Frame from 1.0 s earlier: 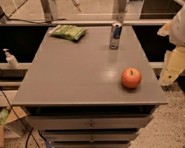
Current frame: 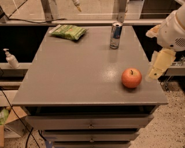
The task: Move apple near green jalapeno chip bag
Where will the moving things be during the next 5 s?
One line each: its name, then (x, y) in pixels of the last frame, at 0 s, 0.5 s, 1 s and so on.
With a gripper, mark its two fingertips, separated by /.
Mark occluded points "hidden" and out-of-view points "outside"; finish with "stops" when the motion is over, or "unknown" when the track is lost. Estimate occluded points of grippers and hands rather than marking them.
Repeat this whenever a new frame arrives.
red apple: (132, 78) (132, 78) (132, 78) (131, 78) (130, 79) (122, 71) (121, 69) (121, 68) (116, 60) (109, 51) (100, 45)
robot gripper: (148, 79)/(147, 35) (147, 82)/(146, 39) (140, 89)/(140, 50) (131, 94)/(133, 61) (123, 91)/(125, 71) (116, 82)/(117, 63) (115, 81)/(116, 61) (115, 79)/(117, 60) (110, 70)/(113, 53) (102, 60)/(106, 44) (94, 53)/(98, 39)

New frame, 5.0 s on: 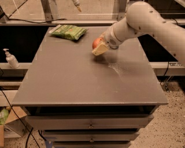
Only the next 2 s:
red apple: (100, 45) (93, 43) (87, 41) (83, 40) (80, 40)
robot gripper: (94, 53)/(98, 39) (86, 50)/(91, 37) (81, 48)/(86, 36) (77, 48)/(83, 33) (74, 49)/(83, 30)

